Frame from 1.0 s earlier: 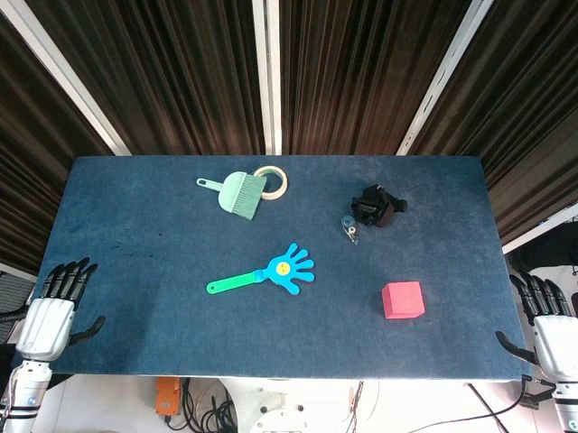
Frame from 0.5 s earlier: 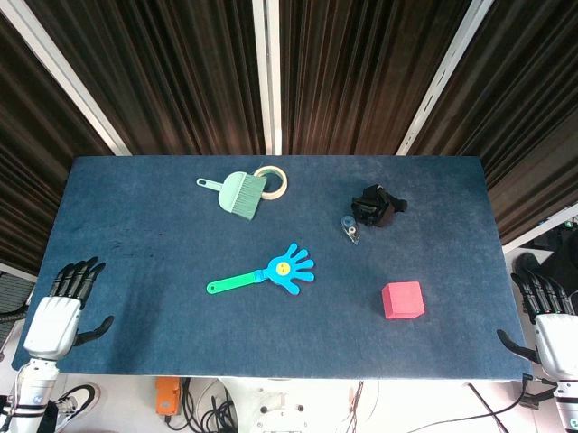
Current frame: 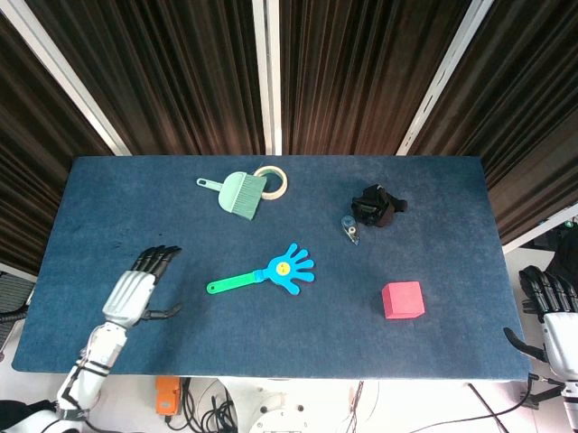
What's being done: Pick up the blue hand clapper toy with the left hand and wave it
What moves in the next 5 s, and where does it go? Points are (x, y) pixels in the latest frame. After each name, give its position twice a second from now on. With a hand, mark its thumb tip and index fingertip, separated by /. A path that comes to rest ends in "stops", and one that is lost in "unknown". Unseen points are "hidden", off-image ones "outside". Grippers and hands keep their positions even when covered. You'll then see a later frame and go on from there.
blue hand clapper toy: (269, 273) (269, 273) (269, 273) (269, 272) (268, 269) (267, 268) (267, 268) (266, 268) (264, 265) (259, 266) (258, 264)
left robot hand: (181, 306)/(181, 249) (234, 296)/(235, 246) (250, 294)/(248, 258) (255, 287)/(256, 257) (251, 278)/(255, 253) (252, 276)/(256, 253) (258, 277)/(262, 255) (258, 276)/(260, 256) (257, 271)/(258, 253) (252, 275)/(254, 257) (250, 275)/(256, 253)
right robot hand: (505, 329)/(520, 272) (513, 325)/(529, 271) (517, 322)/(532, 269) (520, 321)/(535, 268) (519, 320)/(535, 268) stops

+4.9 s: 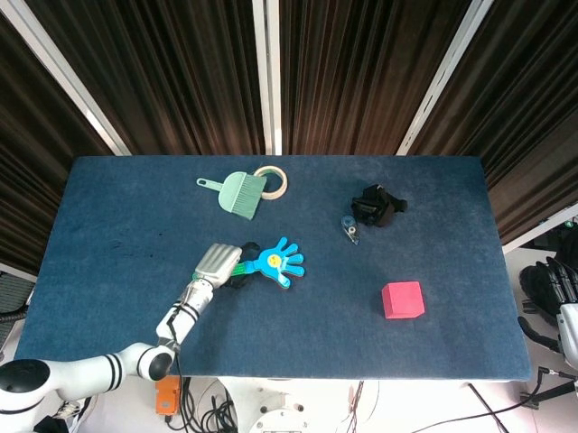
blue hand clapper toy: (258, 265) (257, 260) (252, 240) (206, 194) (222, 219) (238, 263) (227, 232) (225, 258) (223, 239) (222, 212) (234, 269)
left robot hand: (250, 276)/(257, 252) (250, 273)/(248, 257) (245, 257)/(239, 248) (220, 219)/(213, 223) (218, 241)/(212, 240) (215, 269)/(218, 256) (218, 251)/(214, 246) (210, 268)/(208, 262) (215, 254)/(212, 250) (224, 238)/(217, 236) (218, 277)/(217, 269)
right robot hand: (519, 318)/(536, 263) (520, 318)/(536, 265) (520, 321)/(535, 267) (516, 321)/(530, 268) (511, 319)/(525, 265) stops

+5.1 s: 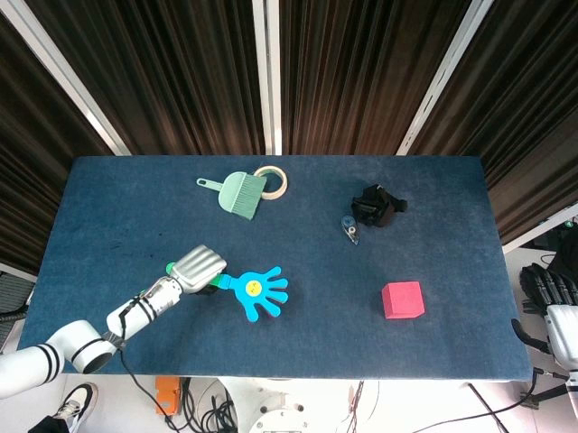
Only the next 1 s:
blue hand clapper toy: (238, 288) (247, 272) (248, 269)
left robot hand: (216, 289)/(217, 280) (225, 281)/(228, 267) (238, 275)/(242, 241)

